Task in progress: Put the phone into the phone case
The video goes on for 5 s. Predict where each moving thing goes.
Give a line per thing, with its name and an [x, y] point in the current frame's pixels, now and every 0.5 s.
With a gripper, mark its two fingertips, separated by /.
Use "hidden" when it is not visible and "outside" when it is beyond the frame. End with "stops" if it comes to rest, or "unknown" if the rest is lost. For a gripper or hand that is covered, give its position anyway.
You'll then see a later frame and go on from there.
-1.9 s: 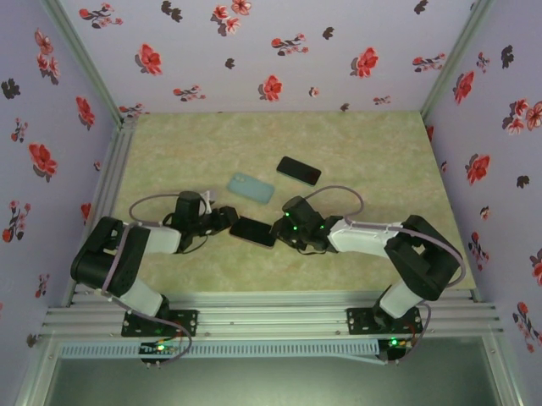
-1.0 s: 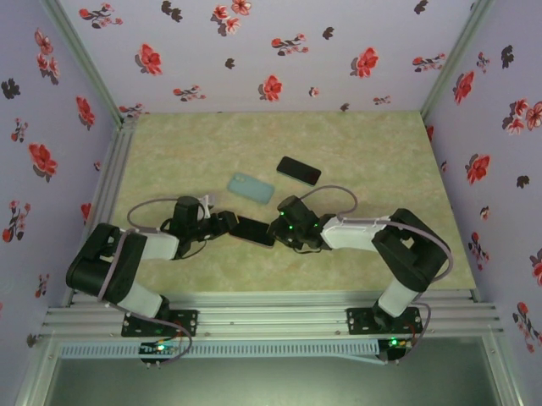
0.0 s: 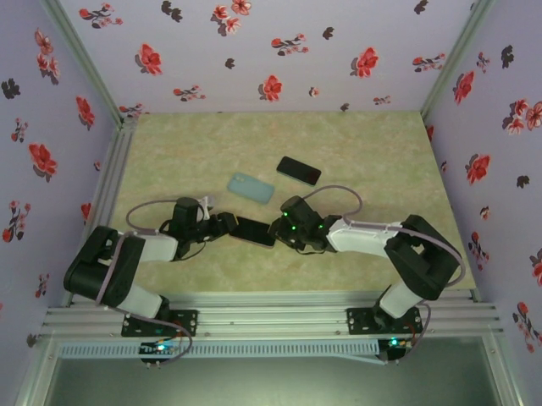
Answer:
robot's right gripper: [273, 232]/[280, 236] [276, 240]/[276, 241] [274, 243]/[275, 244] stops

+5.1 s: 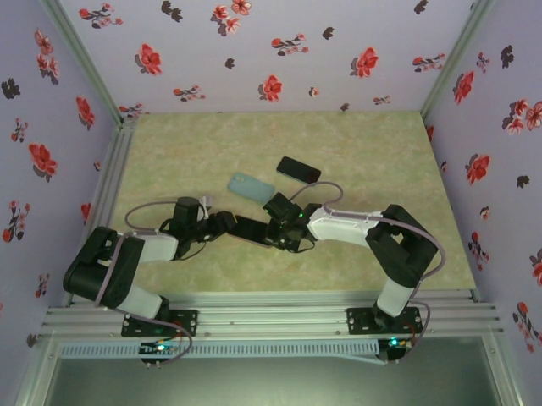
robot's right gripper: [272, 246]/[273, 246] [272, 246]/[272, 246] [270, 246]/[271, 247] [270, 247]/[270, 247] [270, 247]/[270, 247] [269, 247]/[270, 247] [269, 248]/[270, 248] [269, 245]/[270, 246] [271, 239]/[271, 240] [276, 222]/[276, 222] [277, 231]/[278, 231]

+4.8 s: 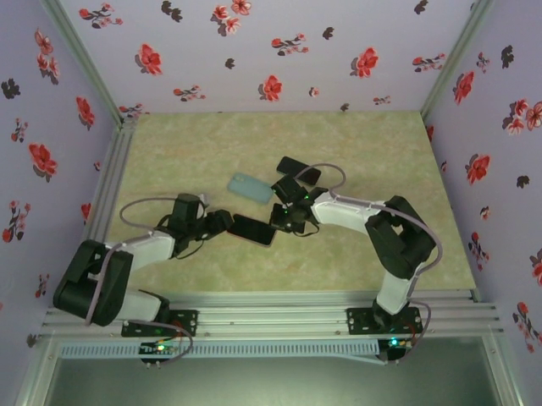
robot's right gripper: [276, 227]/[277, 227] [277, 238]/[278, 238] [278, 239]/[281, 240] [276, 237]/[277, 238] [275, 236]/[276, 237] [275, 236]/[275, 236] [274, 236]/[275, 236] [274, 236]/[275, 236] [278, 237]/[281, 238] [269, 235]/[270, 235] [264, 241]/[265, 241]

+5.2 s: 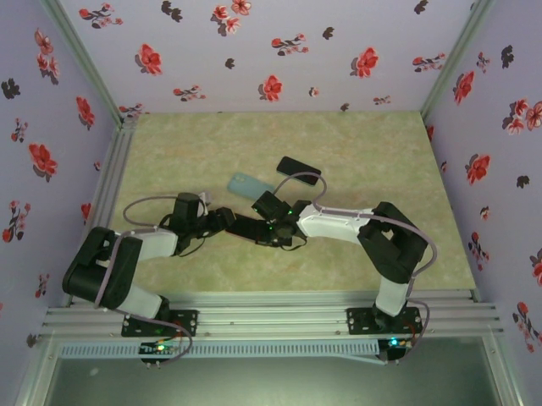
robot's left gripper: [224, 222]/[234, 216] [224, 222]/[234, 216] [224, 222]/[234, 216] [224, 222]/[234, 216] [224, 222]/[234, 216] [223, 223]/[234, 216] [211, 218]/[223, 211] [203, 220]/[217, 213] [207, 222]/[222, 215] [212, 222]/[226, 216] [213, 223]/[226, 217]
robot's right gripper: [264, 241]/[264, 242] [265, 242]/[265, 242] [267, 242]/[267, 242] [266, 243]/[267, 243] [267, 244]/[267, 244] [266, 245]/[267, 245] [265, 242]/[266, 243] [262, 225]/[262, 225] [268, 222]/[268, 222] stops

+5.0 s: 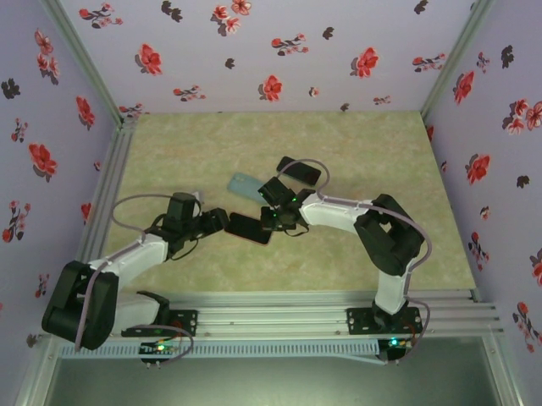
robot's left gripper: [213, 223]/[226, 217] [213, 224]/[227, 218] [214, 224]/[228, 218] [215, 224]/[228, 218] [215, 227]/[228, 220] [212, 222]/[225, 217] [209, 233]/[222, 227] [214, 236]/[224, 231] [223, 239]/[233, 233] stops
robot's right gripper: [269, 224]/[269, 224] [271, 226]/[272, 226] [272, 226]/[273, 226] [271, 228]/[272, 228] [271, 228]/[272, 228] [263, 220]/[270, 221] [267, 231]/[279, 233] [261, 236]/[271, 238] [261, 236]/[272, 238] [263, 237]/[272, 239] [260, 235]/[268, 237]

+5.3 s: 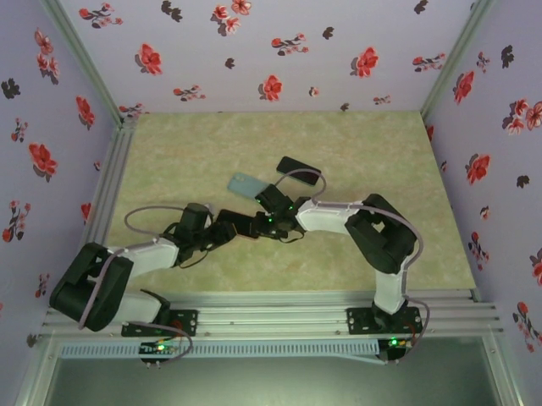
black phone: [239, 224] [228, 218] [220, 214] [215, 213] [211, 212] stops
pink phone case: [239, 225] [228, 219] [220, 215] [215, 214] [211, 213] stops
robot's left gripper: [225, 235]/[234, 231] [217, 230]/[225, 224] [191, 223]/[199, 216] [188, 222]/[196, 214] [184, 219]/[192, 211] [192, 209]/[203, 202] [207, 202]/[219, 197] [216, 191]/[228, 186] [220, 185]/[232, 180] [220, 185]/[231, 180] [217, 190]/[228, 185]
robot's right gripper: [255, 232]/[263, 233] [242, 223]/[250, 225] [237, 221]/[245, 223] [229, 217]/[236, 219] [223, 215]/[231, 217] [241, 193]/[252, 195] [277, 158]/[296, 157] [291, 160]/[313, 157] [285, 167]/[307, 164] [285, 172]/[306, 168] [281, 181]/[304, 174]

